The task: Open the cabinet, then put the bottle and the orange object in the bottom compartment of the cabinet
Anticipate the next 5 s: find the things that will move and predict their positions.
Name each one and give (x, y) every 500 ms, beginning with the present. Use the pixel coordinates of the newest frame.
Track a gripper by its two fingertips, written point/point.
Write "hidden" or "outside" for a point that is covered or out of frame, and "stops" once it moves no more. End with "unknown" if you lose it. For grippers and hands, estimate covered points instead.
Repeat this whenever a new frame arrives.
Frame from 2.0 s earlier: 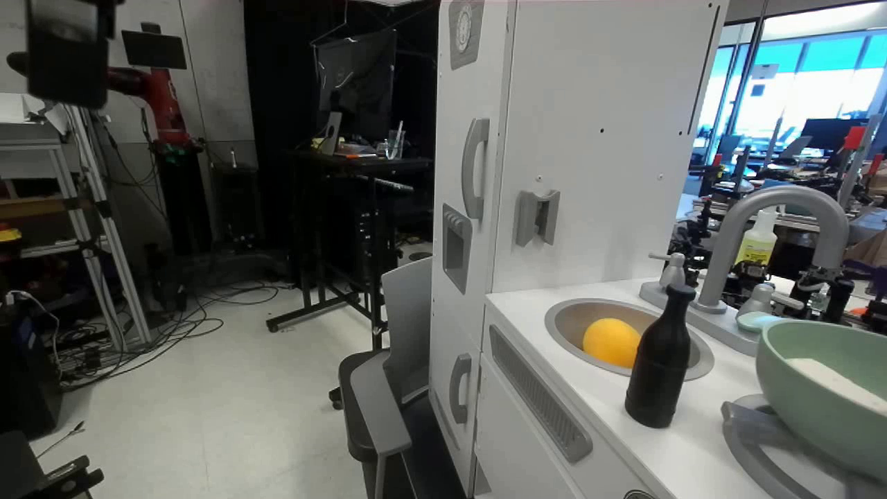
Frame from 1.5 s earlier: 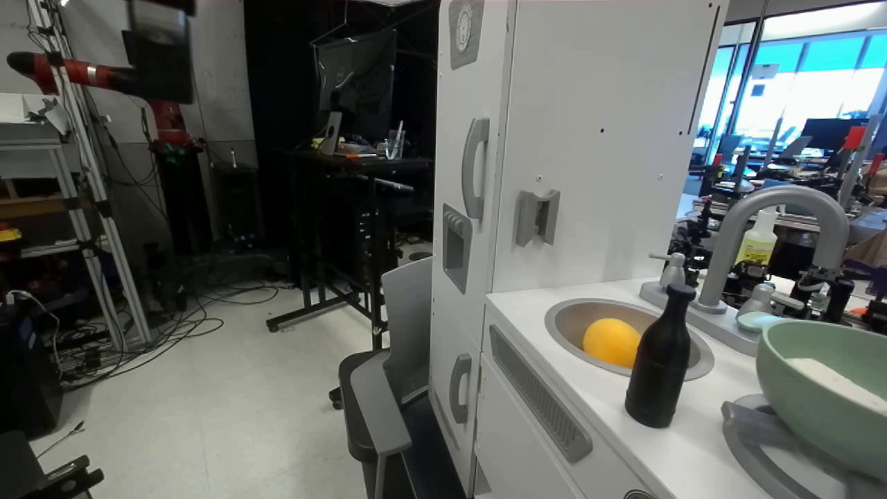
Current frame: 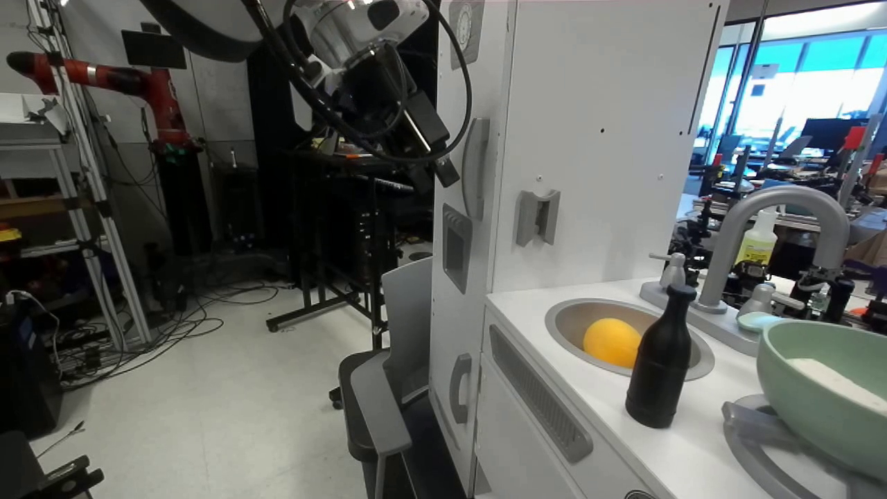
white cabinet door: (466, 158) (466, 158) (466, 158) (465, 158) (459, 159) (441, 160) (414, 159) (396, 157) (389, 155) (383, 153) (377, 151)
gripper: (452, 183)/(430, 191) (480, 161)/(456, 172) (489, 153)/(464, 165) (488, 163)/(474, 169) (471, 169)/(467, 170) (441, 170)/(438, 170) (394, 175)/(390, 177) (347, 175)/(340, 178) (309, 156)/(292, 163) (289, 130)/(259, 144) (269, 9)/(218, 45)

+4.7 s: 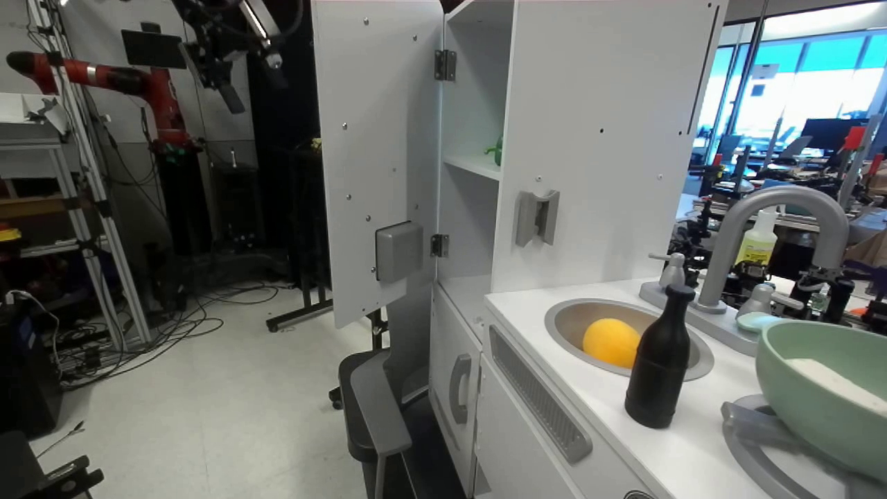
white cabinet door: (380, 152) (375, 150) (368, 145) (369, 139) (381, 135) (398, 134) stops
gripper: (282, 86)/(243, 109) outside outside outside/(399, 57) (545, 141)/(466, 161) (617, 213)/(522, 214) (623, 290)/(528, 272) (620, 388)/(528, 342) (627, 418)/(534, 360) (648, 397)/(552, 341) (661, 394)/(563, 340)

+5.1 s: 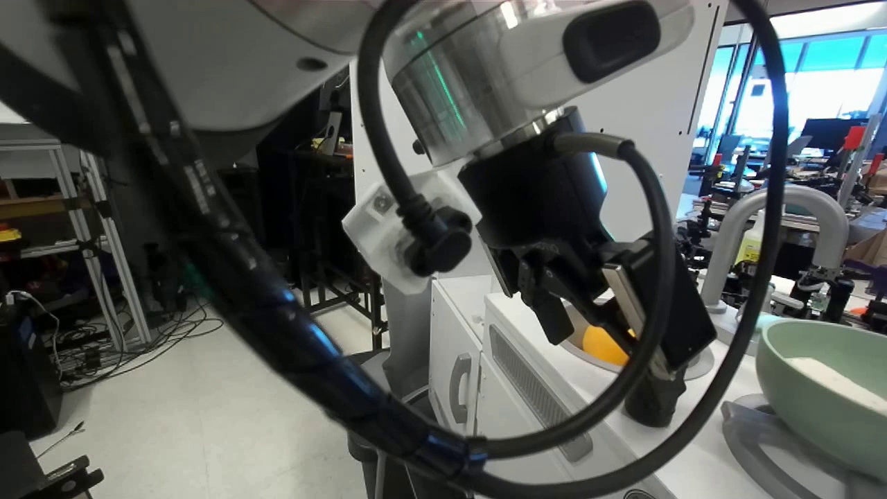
black bottle: (660, 360) (660, 360) (660, 360) (660, 360) (660, 360) (660, 360) (658, 359) (614, 326) (542, 274) (455, 198) (414, 181)
gripper: (663, 394)/(565, 340) (678, 376)/(581, 331) (680, 373)/(589, 333) (681, 396)/(592, 350) (696, 391)/(604, 345) (717, 386)/(617, 340) (703, 380)/(653, 357) (672, 365)/(635, 348) (578, 318)/(547, 309) (474, 218)/(451, 218) (429, 171)/(410, 176)

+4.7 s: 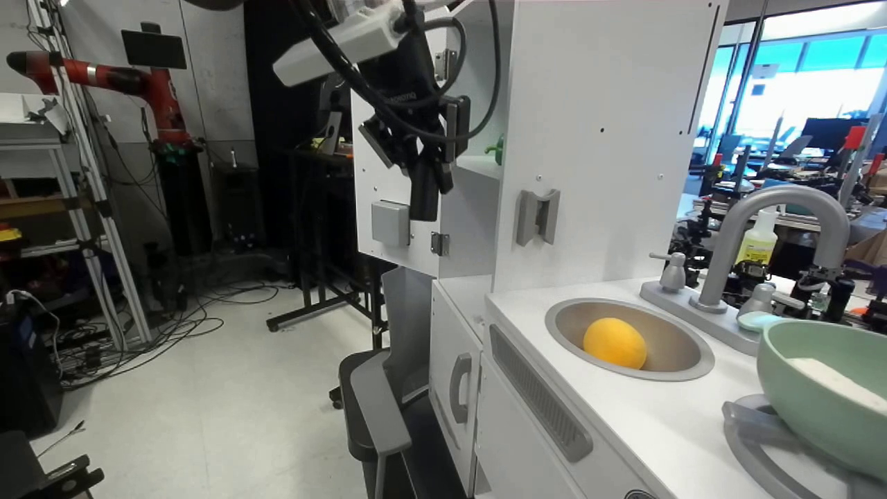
black bottle: (425, 171) (408, 187) (410, 221) (448, 251) (476, 266) (486, 281) (496, 297) stops
gripper: (447, 192)/(425, 194) (426, 184)/(408, 189) (429, 230)/(414, 235) (467, 264)/(455, 268) (507, 257)/(496, 262) (521, 253)/(507, 259) (525, 249)/(499, 260) (517, 242)/(491, 254) (487, 222)/(454, 239) (447, 189)/(407, 211) (476, 144)/(422, 176)

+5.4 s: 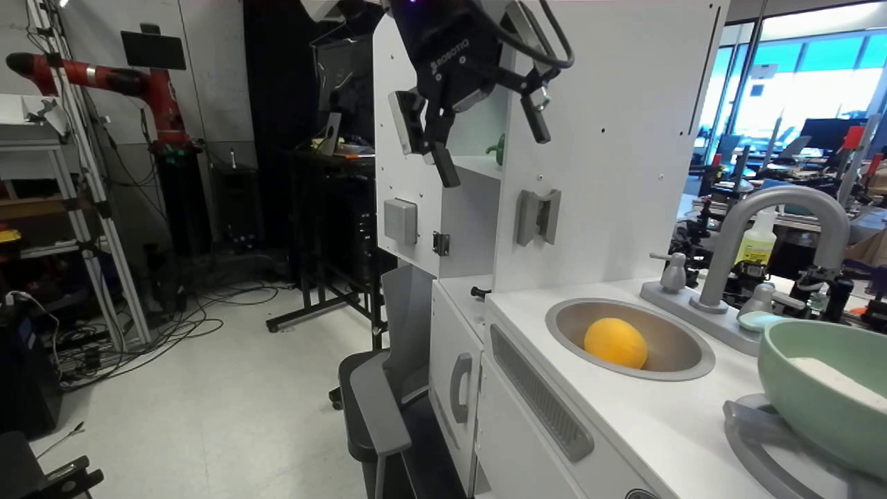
orange foam ball: (615, 344) (615, 344) (615, 344) (615, 344) (615, 344) (614, 344) (614, 344) (621, 346) (629, 349) (618, 316) (600, 271)
gripper: (542, 141)/(459, 184) (642, 213)/(533, 235) (667, 308)/(573, 286) (627, 303)/(559, 281) (659, 307)/(585, 282) (672, 359)/(596, 323) (662, 361)/(589, 325) (657, 364)/(590, 332) (651, 361)/(622, 347) (614, 330)/(601, 325) (605, 270)/(590, 267)

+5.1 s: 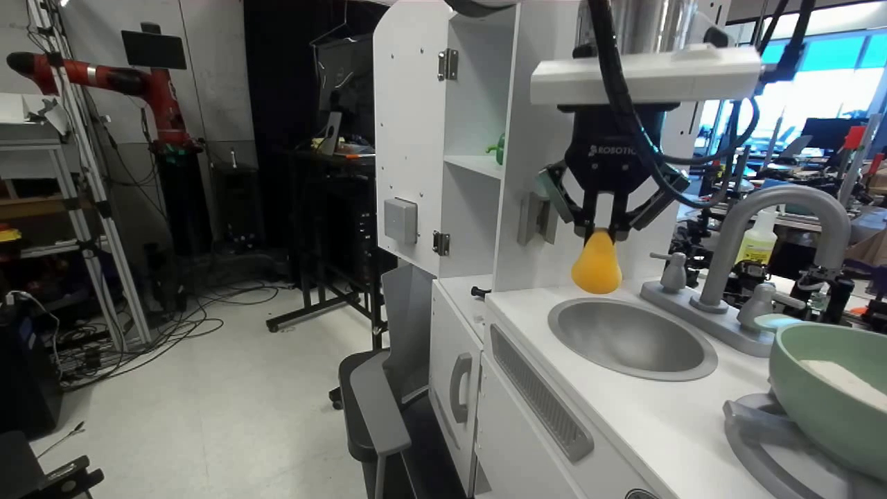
orange foam ball: (597, 265) (554, 237) (428, 161) (383, 143) (398, 194) (430, 244) (457, 265) (481, 270) (493, 272) (505, 273) hidden
gripper: (605, 264)/(590, 262) (565, 239)/(547, 239) (438, 160)/(422, 163) (385, 128)/(372, 133) (399, 191)/(390, 196) (441, 246)/(434, 250) (455, 265)/(449, 269) (482, 264)/(477, 267) (509, 264)/(504, 267) (514, 257)/(496, 271) (513, 248)/(486, 269)

